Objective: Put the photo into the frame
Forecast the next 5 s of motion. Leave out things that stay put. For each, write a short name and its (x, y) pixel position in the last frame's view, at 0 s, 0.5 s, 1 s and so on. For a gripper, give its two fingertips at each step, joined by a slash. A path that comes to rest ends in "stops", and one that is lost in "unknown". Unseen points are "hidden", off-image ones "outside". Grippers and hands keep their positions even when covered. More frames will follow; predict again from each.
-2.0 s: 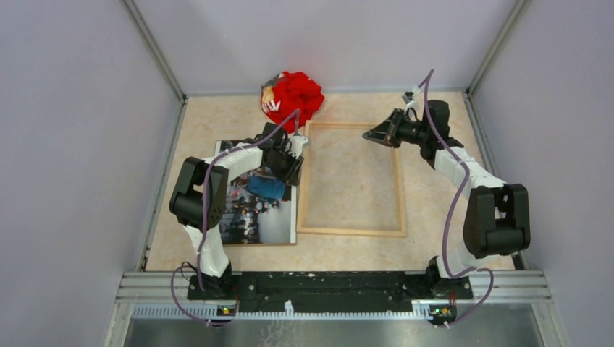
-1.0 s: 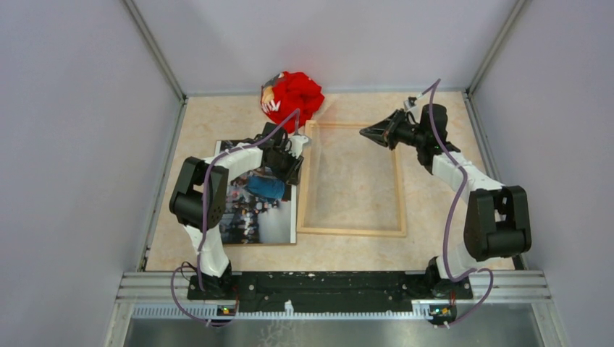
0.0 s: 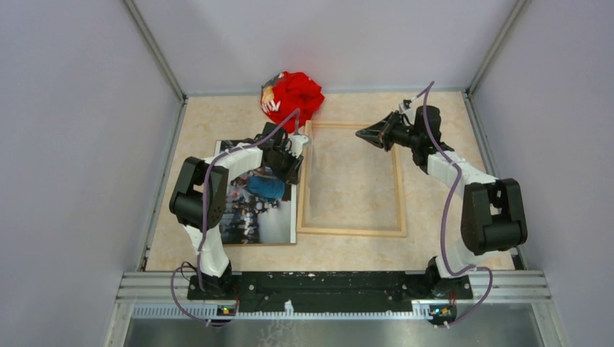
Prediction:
clear glazing sheet: (345, 164) (346, 165) (346, 166) (348, 169) (350, 172) (351, 174) (351, 176) stops
robot's right gripper: (356, 133)/(356, 133) (356, 135)/(356, 135) (358, 132)/(358, 132) (364, 142)/(364, 142) (373, 143)/(373, 143) (377, 147)/(377, 147) (375, 150)/(375, 150) (374, 156)/(374, 157) (372, 157)/(383, 167) (375, 161)/(391, 169) (377, 164)/(395, 170)

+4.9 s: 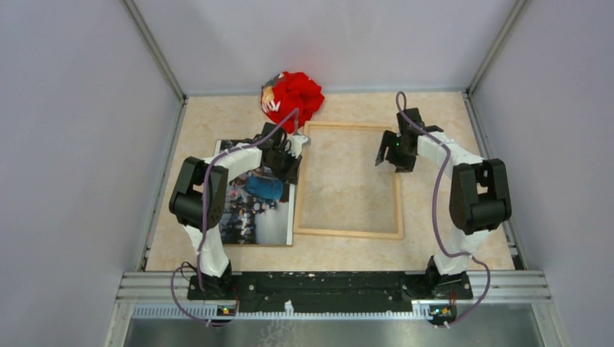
wooden picture frame: (349, 180) (349, 180) (349, 180) (349, 180) (349, 180) (350, 180) (351, 179) (351, 179) (354, 180) (359, 180) (362, 180)
clear glazing sheet: (349, 180) (349, 180) (349, 180) (349, 180) (349, 180) (350, 180) (351, 179) (351, 179) (354, 180) (359, 180) (362, 180)
robot's left gripper: (296, 181)/(297, 182) (296, 181)/(297, 182) (296, 181)/(297, 182) (296, 181)/(297, 182) (296, 181)/(297, 181) (296, 181)/(297, 182) (298, 181)/(299, 181) (298, 180)/(299, 181) (300, 181)/(301, 182) (306, 182)/(309, 184) (217, 152)/(238, 158)
robot's right gripper: (377, 165)/(395, 171) (374, 164)/(395, 170) (375, 160)/(396, 166) (374, 160)/(396, 166) (373, 161)/(394, 167) (372, 159)/(392, 166) (351, 164)/(370, 171) (358, 135)/(380, 142) (395, 157)/(417, 168) (394, 153)/(414, 164) (289, 167)/(313, 167)

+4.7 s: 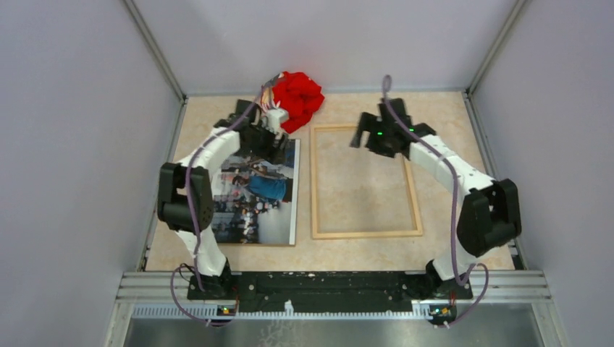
robot's left gripper: (270, 153)/(285, 162) (194, 176)/(215, 178) (188, 182)/(206, 184) (199, 187)/(215, 189) (205, 185)/(220, 188) (203, 176)/(222, 180) (185, 176)/(204, 180) (189, 179)/(207, 182) (189, 181)/(206, 184) (191, 180)/(208, 184) (196, 179)/(212, 183)
robot's right gripper: (353, 145)/(376, 151) (278, 181)/(301, 181) (283, 181)/(306, 182) (281, 178)/(303, 182) (278, 176)/(298, 182) stops

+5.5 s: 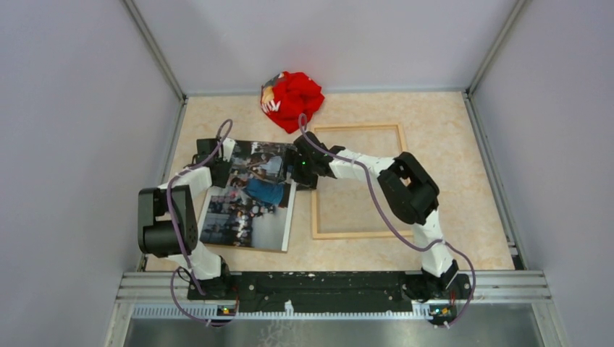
robot's left gripper: (208, 177)/(221, 182) (218, 179)/(231, 183) (184, 174)/(201, 177) (188, 179)/(203, 183) (191, 180)/(204, 183) stops
robot's right gripper: (275, 183)/(295, 189) (274, 184)/(294, 189) (275, 171)/(296, 175) (276, 156)/(296, 160) (274, 155)/(294, 159) (273, 154)/(293, 157) (266, 156)/(286, 158) (274, 161)/(292, 164) (282, 160)/(301, 162) (280, 161)/(296, 164) (281, 160)/(293, 162)

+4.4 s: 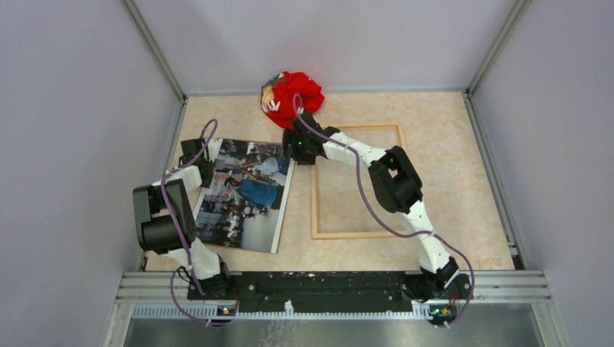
robot's right gripper: (280, 160)/(297, 164) (281, 160)/(293, 163) (280, 159)/(292, 161) (274, 156)/(286, 158) (280, 154)/(292, 156) (288, 149)/(301, 151) (285, 146)/(297, 149) (284, 149)/(296, 151) (282, 149)/(294, 152) stops

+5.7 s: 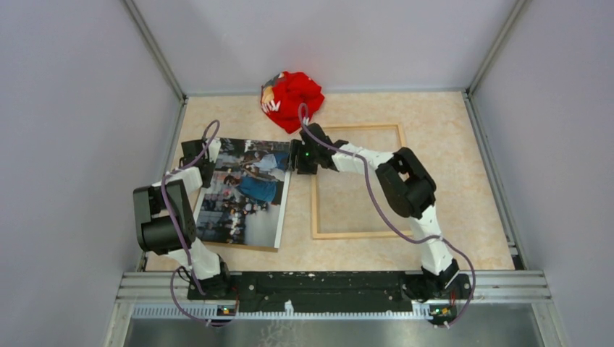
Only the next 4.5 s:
printed photo: (245, 192) (246, 193) (246, 193) (245, 193) (245, 193) (245, 193) (245, 193) (259, 201) (293, 219) (294, 235)
robot's left gripper: (196, 180)/(204, 182) (200, 184)/(208, 186) (201, 184)/(208, 187) (201, 184)/(208, 187) (201, 184)/(208, 187) (201, 184)/(208, 187) (201, 184)/(208, 187) (200, 177)/(220, 183) (201, 172)/(223, 178) (207, 180)/(225, 186)
robot's right gripper: (284, 171)/(296, 173) (270, 219)/(283, 222) (268, 224)/(281, 228) (268, 222)/(281, 226) (256, 213)/(267, 217) (263, 219)/(273, 225) (262, 221)/(270, 226) (265, 203)/(267, 203) (352, 144)/(352, 144) (361, 205)/(380, 203)

